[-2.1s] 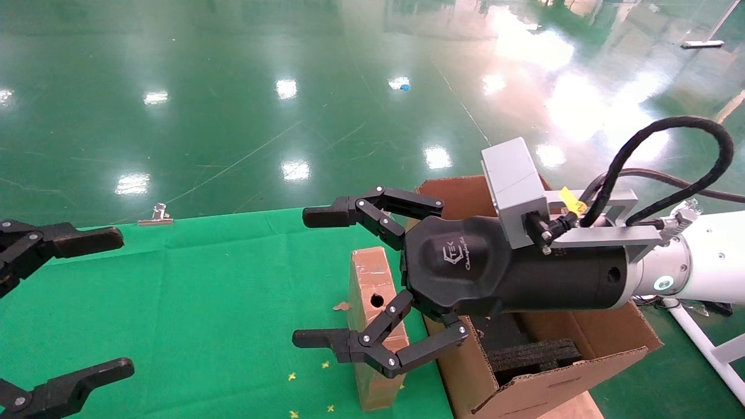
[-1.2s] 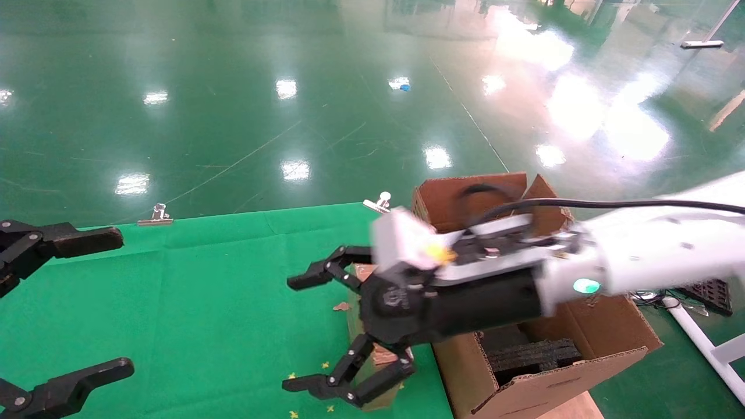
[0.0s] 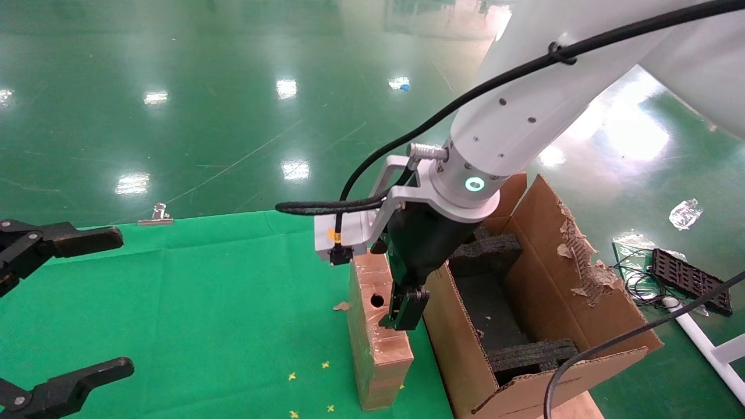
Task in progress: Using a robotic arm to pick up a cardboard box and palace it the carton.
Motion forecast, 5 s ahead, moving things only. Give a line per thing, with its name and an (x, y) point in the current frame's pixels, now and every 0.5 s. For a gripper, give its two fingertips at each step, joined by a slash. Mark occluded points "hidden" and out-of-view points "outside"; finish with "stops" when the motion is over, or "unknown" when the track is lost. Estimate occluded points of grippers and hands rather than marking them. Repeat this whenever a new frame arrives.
small brown cardboard box: (378, 329) (378, 329) (378, 329) (379, 329) (379, 329) (382, 330) (455, 246) (534, 155) (561, 231) (560, 276) (550, 288)
robot's right gripper: (363, 325)/(356, 267) (372, 323)/(383, 269) (346, 321)/(388, 292) (341, 328)/(385, 303) (347, 337)/(382, 316) (355, 317)/(373, 306) (399, 166)/(408, 161) (521, 165)/(529, 161) (551, 237)/(560, 234) (554, 272)/(562, 270) (541, 289)/(548, 287)

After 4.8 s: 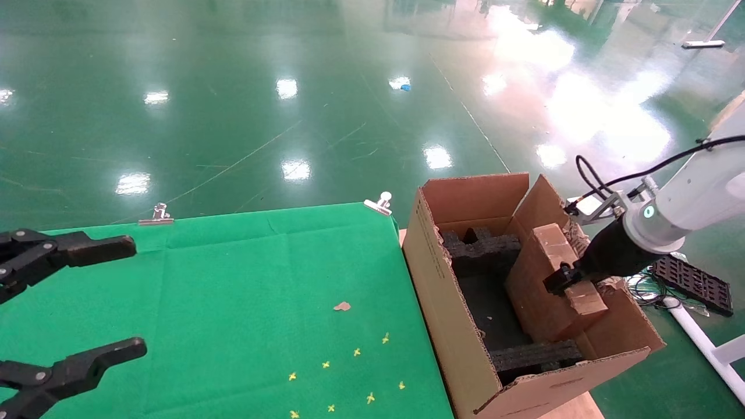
small brown cardboard box: (554, 285) (542, 293) (540, 287) (535, 301) (526, 304) stops
robot's right gripper: (545, 284)/(553, 282) (534, 294)/(542, 292) (533, 289)/(542, 287) (531, 288)/(550, 284) (517, 241)/(548, 234) (521, 130)/(560, 119) (475, 127)/(510, 114) (384, 177)/(410, 156) (324, 217)/(346, 181) (291, 269)/(306, 202) (285, 336)/(292, 230)

